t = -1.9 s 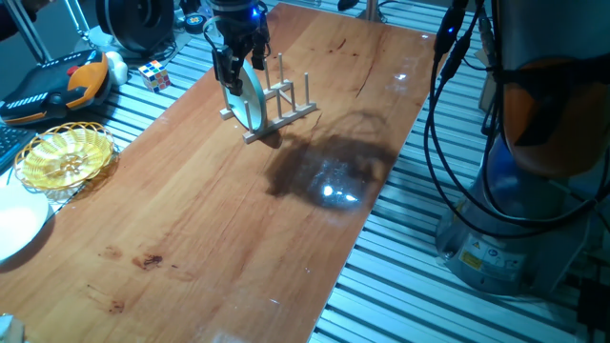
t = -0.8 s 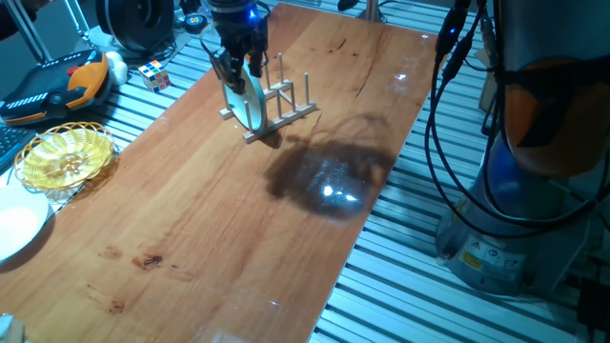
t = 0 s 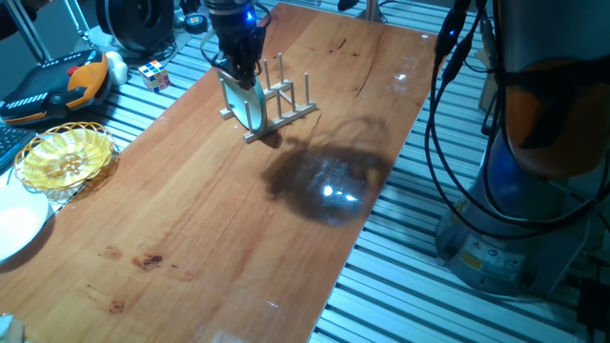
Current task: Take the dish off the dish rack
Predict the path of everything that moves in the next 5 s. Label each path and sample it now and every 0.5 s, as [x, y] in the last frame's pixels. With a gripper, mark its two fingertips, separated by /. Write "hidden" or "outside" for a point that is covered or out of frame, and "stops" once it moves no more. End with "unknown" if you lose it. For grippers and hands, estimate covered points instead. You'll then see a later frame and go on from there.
gripper: [247, 85]/[247, 85] [247, 84]/[247, 84] [246, 78]/[246, 78] [243, 75]/[243, 75] [238, 73]/[238, 73] stops

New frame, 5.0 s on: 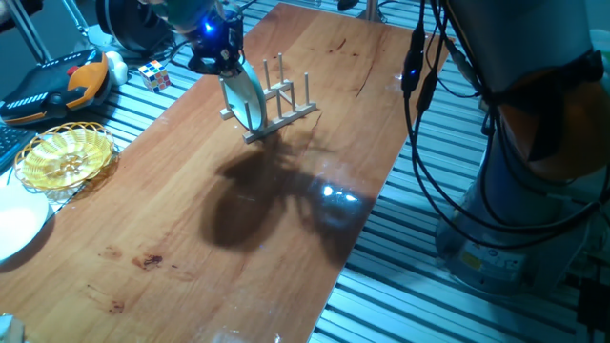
gripper: [236, 71]/[236, 71] [239, 65]/[239, 65] [237, 62]/[237, 62] [234, 63]/[238, 60] [227, 70]/[242, 54] [226, 70]/[242, 54] [226, 70]/[242, 54] [226, 68]/[241, 51] [225, 63]/[240, 48] [228, 61]/[241, 47] [231, 62]/[242, 49]

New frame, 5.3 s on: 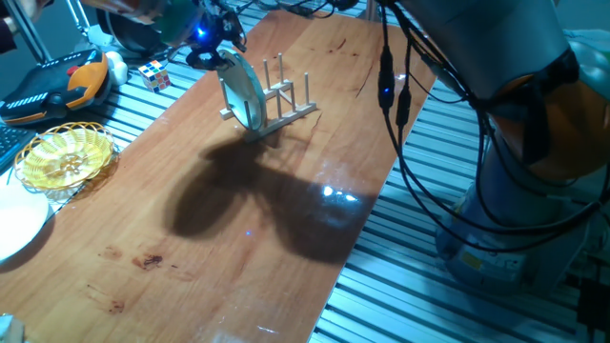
gripper: [232, 63]/[242, 50] [235, 61]/[242, 52] [237, 62]/[242, 54] [238, 61]/[242, 55] [239, 60]/[242, 55] [239, 59]/[242, 54] [241, 57]/[242, 55] [239, 56]/[239, 55] [237, 55]/[238, 54] [234, 54]/[235, 53] [229, 55]/[229, 54]

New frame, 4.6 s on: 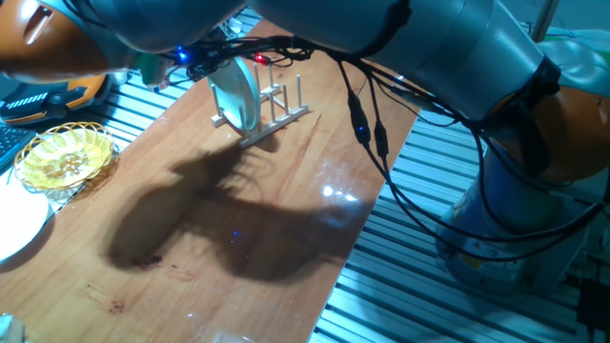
light teal dish: [234, 92] [231, 92] [231, 89] [232, 85] [233, 83] [234, 81] [234, 81] [234, 80] [234, 76] [234, 70] [232, 68]
gripper: [233, 54]/[233, 53] [228, 54]/[229, 53] [228, 50]/[228, 50] [229, 43]/[229, 42] [231, 40]/[231, 39] [232, 38]/[232, 38] [232, 39]/[232, 38] [232, 38]/[232, 37] [232, 33]/[232, 33] [236, 23]/[236, 22] [236, 22]/[236, 21]

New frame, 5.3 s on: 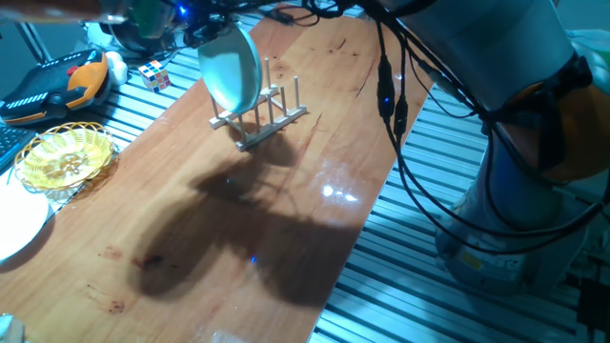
light teal dish: [230, 70] [220, 79] [211, 89] [201, 104] [192, 123] [189, 139] [187, 147] [186, 155] [184, 160] [185, 165] [188, 171]
gripper: [235, 23]/[235, 22] [230, 29]/[231, 28] [224, 40]/[224, 39] [216, 58]/[217, 57] [212, 77]/[212, 76] [210, 96]/[210, 95] [209, 108]/[209, 108] [209, 116]/[209, 116] [210, 124]/[210, 123] [212, 131]/[212, 130] [214, 136]/[214, 135]

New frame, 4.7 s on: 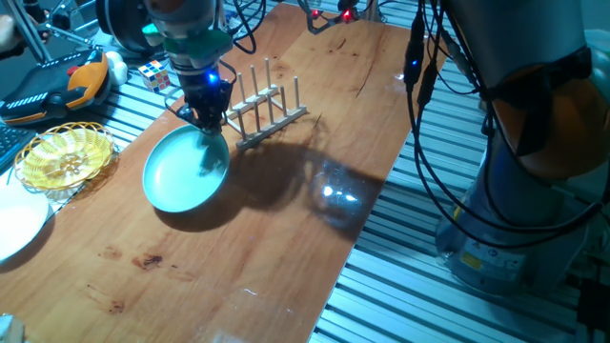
light teal dish: [186, 168] [189, 173] [192, 176] [193, 178] [193, 179] [197, 183] stops
gripper: [213, 133]/[213, 133] [215, 138]/[216, 138] [217, 141]/[218, 141] [219, 142]/[219, 142] [218, 143]/[220, 141] [217, 142]/[219, 140] [214, 137]/[218, 134] [214, 115]/[216, 113] [223, 84]/[223, 84] [234, 67]/[234, 66] [238, 64]/[238, 64]

